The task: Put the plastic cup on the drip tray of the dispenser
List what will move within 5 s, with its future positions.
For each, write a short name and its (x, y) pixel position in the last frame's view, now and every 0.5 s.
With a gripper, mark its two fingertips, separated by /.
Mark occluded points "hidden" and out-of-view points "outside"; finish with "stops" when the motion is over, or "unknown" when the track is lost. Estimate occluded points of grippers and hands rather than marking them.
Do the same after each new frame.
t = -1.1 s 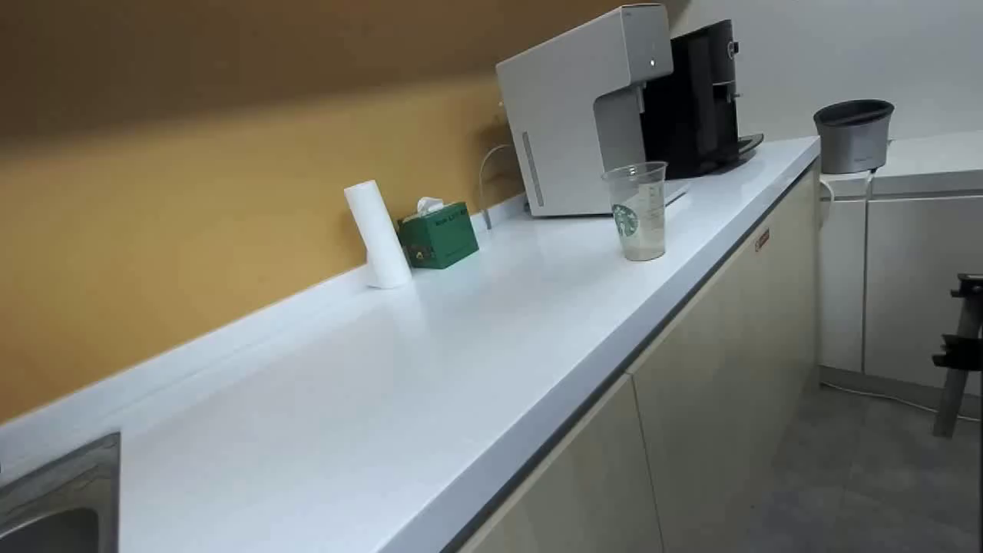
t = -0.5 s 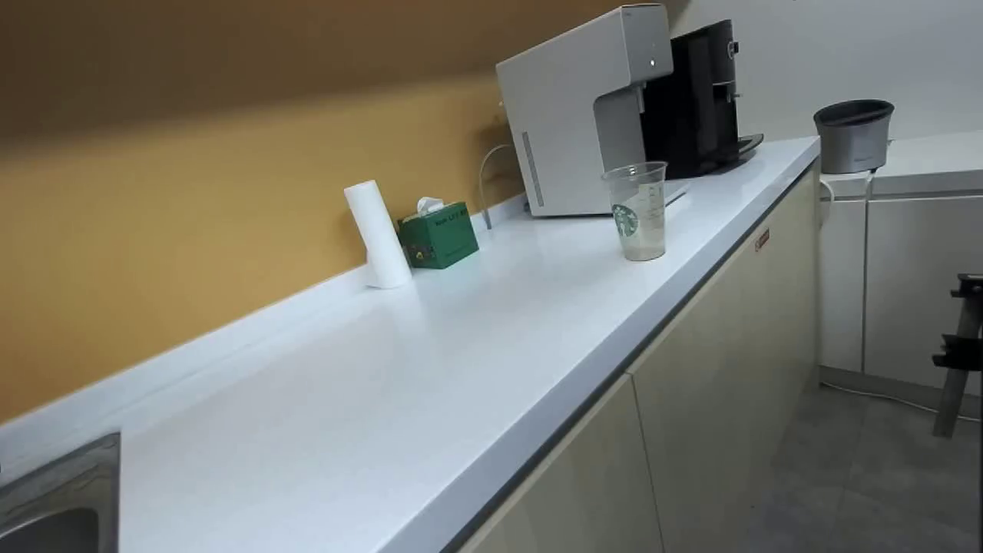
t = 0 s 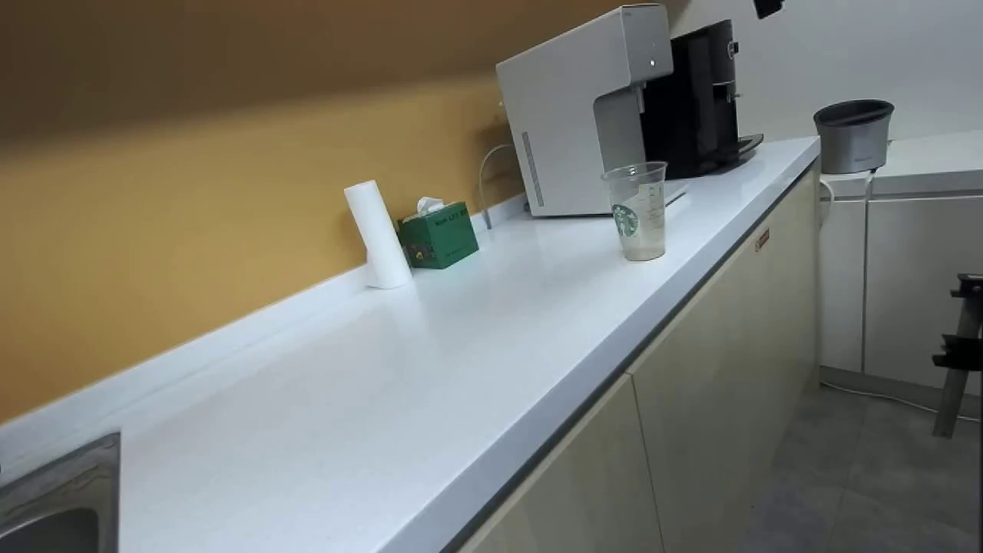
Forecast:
clear plastic cup with green logo: (637, 210) (637, 210) (637, 210) (637, 210) (637, 210) (637, 210) (636, 204) (637, 190) (642, 180) (646, 169) (643, 161)
black robot gripper: (763, 17)/(799, 0) (669, 65)/(718, 43) (652, 130)/(705, 108) (649, 156)/(703, 138) (644, 166)/(693, 150) (641, 173)/(672, 162) (641, 166)/(647, 163) (644, 152)/(651, 149) (651, 141)/(658, 139) (659, 131)/(665, 129) (660, 122)/(666, 121)

